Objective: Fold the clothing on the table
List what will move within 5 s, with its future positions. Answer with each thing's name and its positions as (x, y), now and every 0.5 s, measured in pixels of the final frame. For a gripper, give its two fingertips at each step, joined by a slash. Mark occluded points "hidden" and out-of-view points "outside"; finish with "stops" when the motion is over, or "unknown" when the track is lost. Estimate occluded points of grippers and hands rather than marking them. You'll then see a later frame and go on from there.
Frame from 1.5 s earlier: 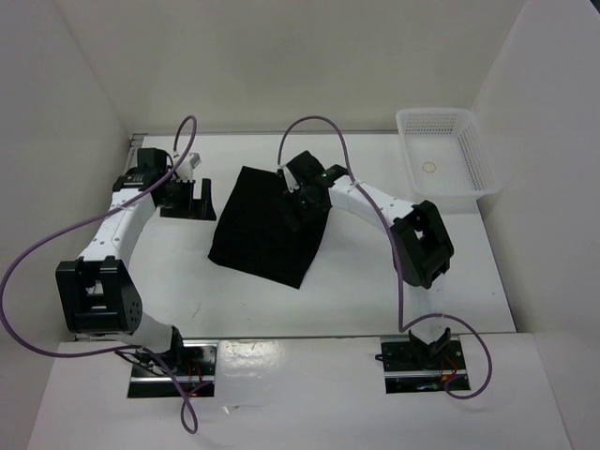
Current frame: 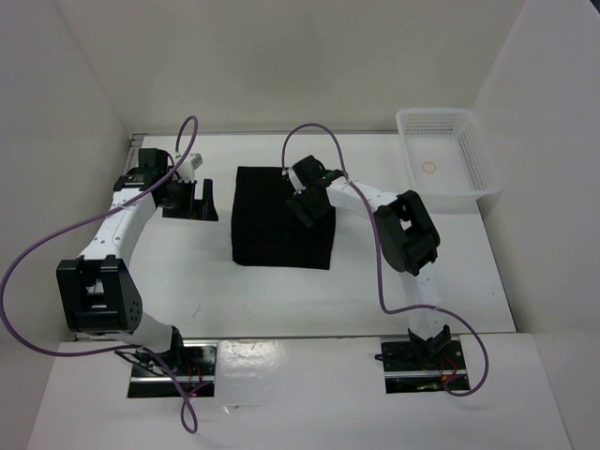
black cloth garment: (283, 218) (283, 218) (283, 218) (283, 218) (283, 218) (284, 221) (282, 235) (272, 255) (272, 265) stops
robot's left gripper: (190, 216)/(217, 218) (216, 194)/(239, 196) (226, 194)/(246, 193) (172, 191)/(202, 189) (171, 209)/(201, 207) (171, 209)/(201, 207) (172, 209)/(202, 207) (171, 208)/(201, 207) (188, 216)/(215, 214) (219, 210)/(232, 209) (222, 208)/(230, 208)
robot's right gripper: (311, 221)/(331, 202) (307, 204)/(328, 185) (303, 210)/(325, 196) (272, 196)/(298, 188) (268, 186)/(293, 180) (271, 197)/(297, 191) (282, 217)/(308, 209) (257, 241)/(280, 225) (264, 229)/(287, 210) (292, 215)/(315, 199) (294, 213)/(317, 198)

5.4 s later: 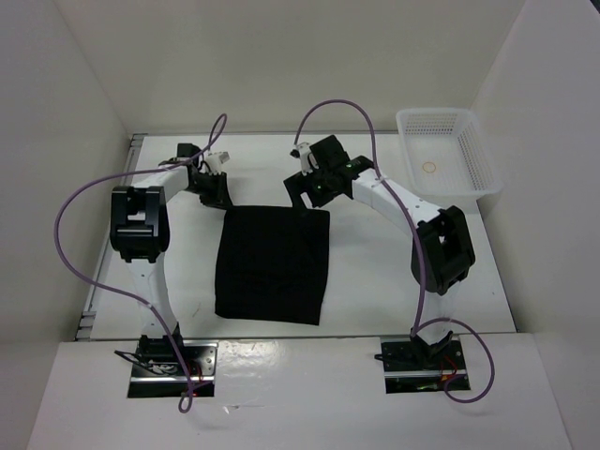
black cloth garment: (272, 265) (274, 266) (274, 267) (274, 267) (274, 267) (274, 267) (276, 258) (282, 231) (280, 226) (278, 225) (278, 232)
robot's left gripper: (230, 208)/(234, 208) (234, 211)/(234, 211) (232, 215)/(232, 215) (232, 217)/(232, 217) (231, 218)/(231, 218) (231, 219)/(231, 219) (230, 219)/(230, 219) (225, 177)/(225, 177) (234, 170)/(234, 170) (220, 184)/(220, 184) (219, 228)/(219, 228)
robot's right gripper: (295, 212)/(318, 198) (309, 219)/(330, 212) (311, 222)/(328, 217) (325, 214)/(342, 212) (317, 217)/(331, 216) (318, 220)/(324, 219) (320, 214)/(321, 214) (320, 177)/(321, 177) (321, 167)/(321, 167) (330, 180)/(330, 180) (330, 209)/(330, 209)

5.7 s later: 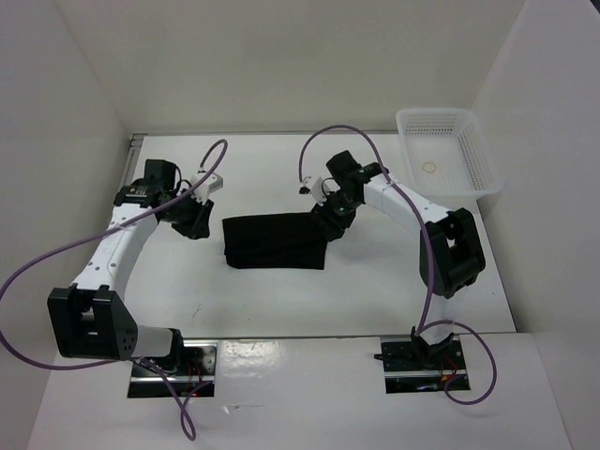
black cloth garment: (277, 241) (277, 241) (277, 241) (277, 241) (277, 241) (277, 241) (277, 241) (277, 241) (278, 246) (278, 251) (282, 258)
robot's left gripper: (202, 229)/(209, 234) (184, 212)/(212, 220) (180, 218)/(208, 225) stops
robot's right gripper: (328, 239)/(335, 228) (303, 246)/(310, 231) (295, 233)/(302, 216) (286, 232)/(293, 214) (287, 239)/(292, 222) (287, 242)/(293, 225) (287, 237)/(292, 224) (290, 234)/(291, 233) (290, 227)/(290, 227) (287, 251)/(287, 251) (297, 284)/(296, 273)

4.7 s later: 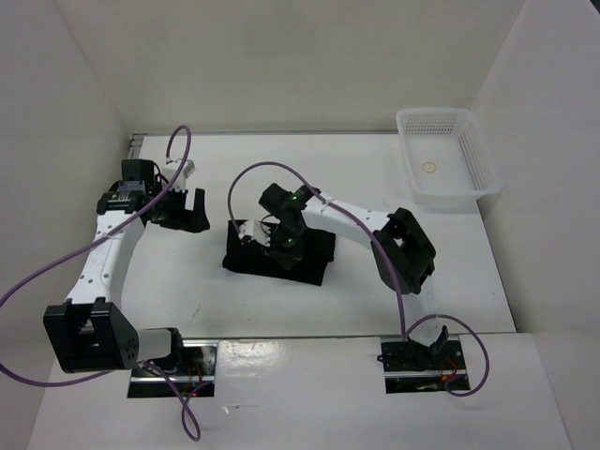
robot's left gripper: (180, 220)/(208, 225) (181, 220)/(209, 226) (212, 235)/(237, 246) (231, 242)/(254, 258) (246, 255)/(265, 275) (239, 261)/(255, 282) (239, 262)/(248, 282) (232, 264)/(236, 271) (222, 231)/(236, 253) (200, 210)/(226, 221) (201, 213)/(228, 219)
robot's right gripper: (287, 267)/(287, 266) (301, 289)/(299, 276) (312, 258)/(317, 246) (319, 248)/(328, 238) (318, 238)/(328, 229) (318, 233)/(329, 224) (322, 225)/(333, 216) (321, 204)/(333, 195) (319, 192)/(333, 182) (307, 225)/(321, 214) (309, 241)/(322, 230)

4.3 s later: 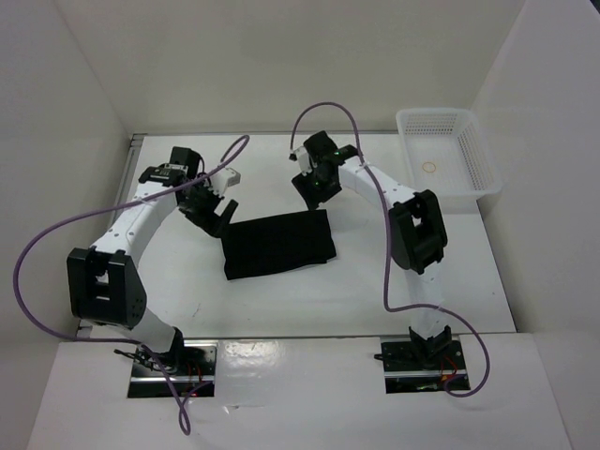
black cloth garment: (278, 244) (278, 244) (279, 243) (279, 239) (280, 235) stops
robot's left gripper: (205, 220)/(227, 236) (200, 203)/(228, 209) (200, 219)/(228, 225) (203, 224)/(230, 229) (211, 231)/(233, 236) (224, 234)/(228, 235) stops
robot's right gripper: (310, 210)/(324, 199) (306, 232)/(320, 222) (309, 239)/(323, 226) (311, 224)/(323, 208) (306, 213)/(318, 198) (333, 197)/(349, 186) (334, 210)/(348, 202) (333, 211)/(345, 206) (320, 216)/(330, 211) (320, 216)/(328, 213) (317, 217)/(322, 215)

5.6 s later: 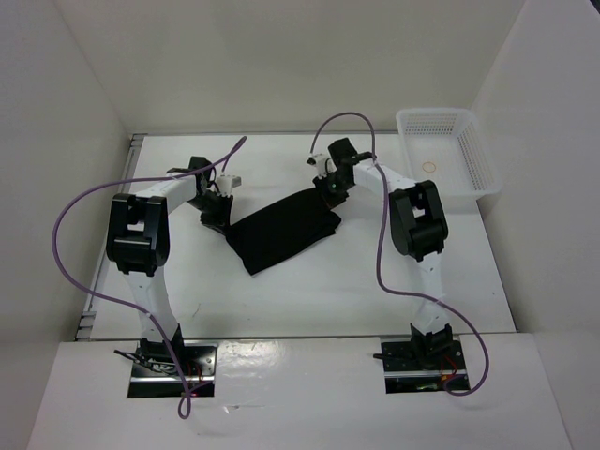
black cloth garment: (283, 230) (274, 235) (266, 241) (263, 245) stops
robot's left gripper: (229, 234)/(230, 235) (229, 234)/(230, 235) (230, 234)/(231, 235) (232, 235)/(233, 235) (234, 236)/(235, 236) (234, 236)/(235, 236) (234, 236)/(235, 236) (232, 236)/(234, 236) (188, 191)/(214, 195) (228, 220)/(245, 223) (250, 216)/(259, 222)
robot's right gripper: (321, 212)/(321, 212) (301, 213)/(301, 213) (278, 223)/(278, 223) (263, 233)/(263, 233) (258, 247)/(258, 247) (254, 247)/(255, 247) (245, 253)/(249, 247) (235, 271)/(240, 258) (282, 240)/(291, 222) (295, 231)/(307, 215) (296, 233)/(307, 217)

